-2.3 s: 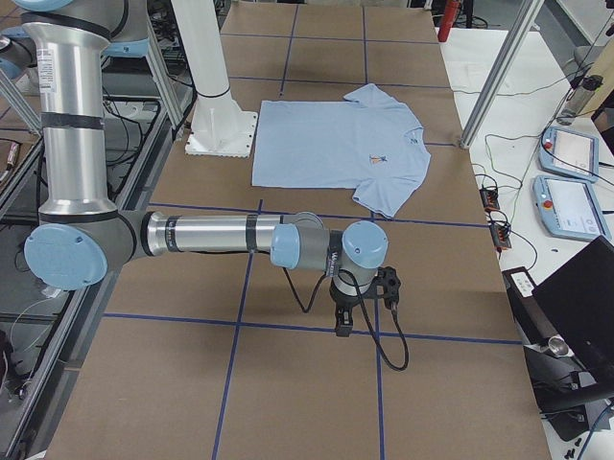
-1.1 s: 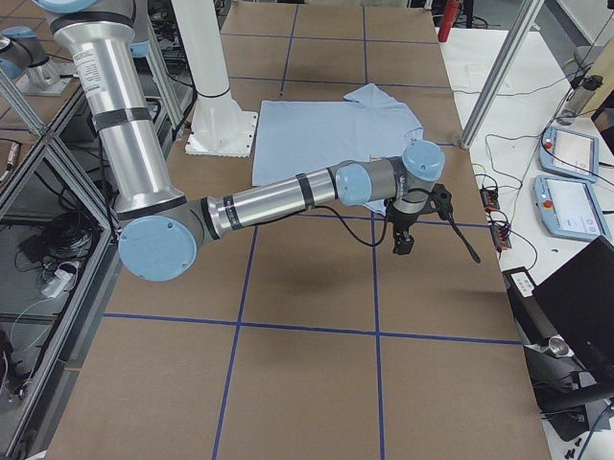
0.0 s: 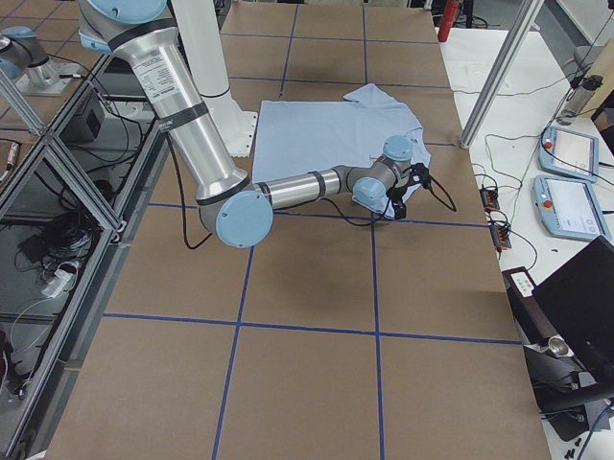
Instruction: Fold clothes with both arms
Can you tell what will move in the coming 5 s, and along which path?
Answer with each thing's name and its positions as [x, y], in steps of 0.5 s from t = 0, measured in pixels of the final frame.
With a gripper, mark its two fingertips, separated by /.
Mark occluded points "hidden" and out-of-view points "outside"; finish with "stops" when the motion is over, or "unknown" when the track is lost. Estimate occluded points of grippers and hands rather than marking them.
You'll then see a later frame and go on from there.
robot's left gripper: outside/[365, 3] outside/[365, 3] outside/[365, 3] outside/[365, 3] outside/[365, 2] outside/[366, 0] outside outside [380, 20]/[379, 27] [378, 55]/[380, 63] [374, 74]/[377, 82]
robot's right gripper: [389, 197]/[397, 218] [386, 201]/[393, 221] [386, 207]/[391, 222] [389, 210]/[389, 210] [388, 185]/[388, 186] [390, 153]/[390, 153] [393, 148]/[396, 156] [391, 138]/[396, 154] [389, 127]/[392, 145] [387, 134]/[389, 152] [386, 139]/[388, 158]

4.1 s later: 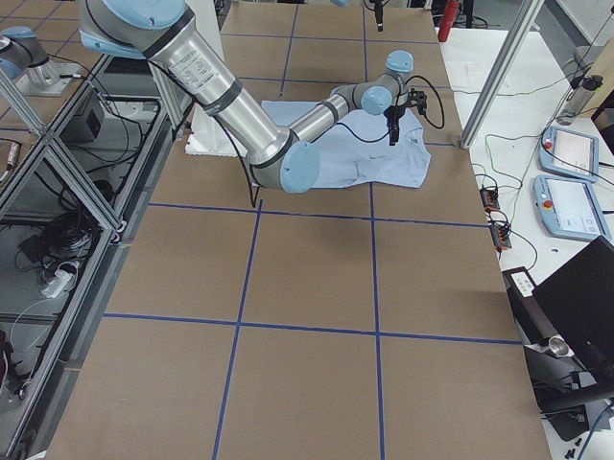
robot's left gripper: [380, 26]/[379, 33] [378, 60]/[380, 69] [374, 75]/[376, 84] [373, 79]/[376, 87] [373, 81]/[375, 88] [372, 82]/[374, 89] [372, 84]/[372, 87] [371, 84]/[371, 84] [372, 94]/[372, 94] [374, 119]/[375, 119] [378, 117]/[382, 122]
robot's right gripper: [388, 128]/[391, 145] [386, 136]/[389, 154] [386, 139]/[388, 158] [386, 140]/[388, 159] [385, 140]/[388, 159] [385, 141]/[388, 159] [385, 141]/[388, 159] [385, 141]/[388, 160] [384, 144]/[387, 163] stops

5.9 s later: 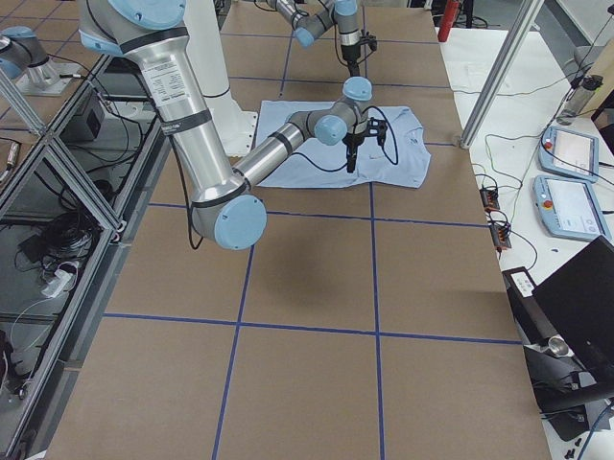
robot's left gripper: [352, 81]/[356, 89] [332, 59]/[333, 66] [328, 56]/[329, 63] [328, 55]/[328, 61] [327, 54]/[328, 60] [327, 54]/[328, 60] [325, 56]/[326, 62] [294, 77]/[298, 84] [265, 91]/[270, 101] [260, 95]/[265, 105] [260, 95]/[265, 106]
robot's right gripper: [349, 153]/[348, 172] [301, 166]/[297, 185] [272, 168]/[267, 187] [261, 173]/[257, 190] [258, 177]/[254, 189] [256, 182]/[255, 183] [258, 174]/[257, 174] [263, 168]/[263, 168] [265, 164]/[265, 165] stops

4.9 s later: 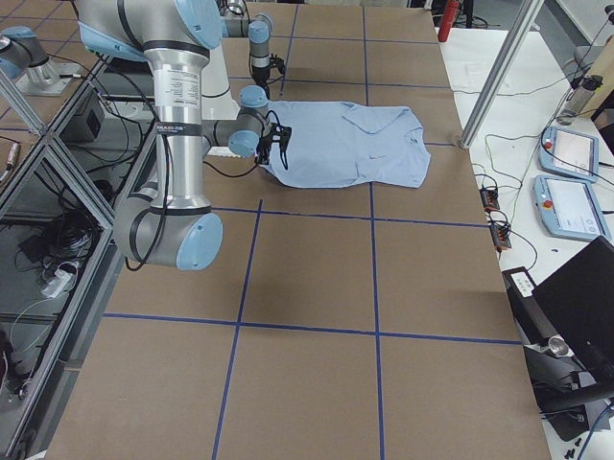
robot's left gripper: [260, 95]/[265, 106] [261, 96]/[265, 106] [262, 97]/[266, 106] [263, 98]/[267, 108] [263, 99]/[267, 108] [265, 104]/[266, 106] [264, 98]/[264, 98] [260, 87]/[260, 88] [253, 74]/[253, 75] [258, 73]/[258, 73] [292, 70]/[292, 70]
robot's right gripper: [266, 163]/[266, 164] [267, 163]/[267, 164] [268, 163]/[268, 164] [268, 164]/[268, 164] [268, 164]/[268, 164] [269, 164]/[269, 164] [269, 162]/[269, 163] [256, 149]/[255, 150] [234, 137]/[234, 138] [250, 140]/[249, 141] [291, 144]/[291, 145]

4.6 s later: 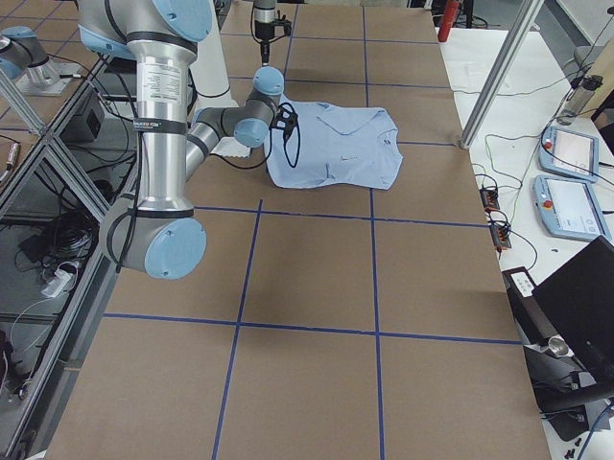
light blue t-shirt: [330, 144] [338, 143] [346, 143] [351, 143] [354, 143] stops
robot's left gripper: [266, 72]/[266, 72] [300, 70]/[300, 70] [329, 76]/[329, 76] [357, 81]/[358, 81] [374, 87]/[374, 87] [378, 92]/[378, 92] [381, 94]/[381, 94] [380, 93]/[382, 95] [378, 86]/[384, 94] [374, 76]/[382, 85] [374, 75]/[381, 83]
robot's right gripper: [259, 141]/[259, 141] [303, 146]/[303, 147] [344, 146]/[344, 146] [371, 151]/[371, 152] [392, 160]/[392, 161] [397, 163]/[397, 164] [396, 165]/[396, 166] [394, 163]/[391, 170] [384, 158]/[378, 177] [340, 167]/[335, 187] [325, 172]/[321, 190]

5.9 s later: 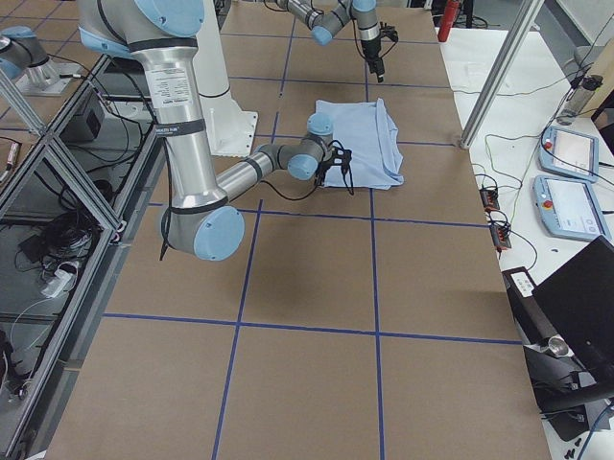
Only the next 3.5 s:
light blue t-shirt: [357, 146] [333, 154] [310, 162] [300, 165] [290, 167] stops
robot's left gripper: [373, 74]/[380, 83] [372, 74]/[379, 83] [368, 76]/[376, 84] [363, 78]/[370, 85] [330, 90]/[338, 97] [299, 108]/[310, 116] [294, 111]/[304, 119] [294, 113]/[304, 121]
robot's right gripper: [322, 182]/[321, 185] [300, 182]/[300, 182] [241, 178]/[241, 178] [219, 168]/[218, 176] [263, 146]/[259, 167] [301, 136]/[296, 157] [306, 136]/[301, 158] [307, 136]/[301, 158]

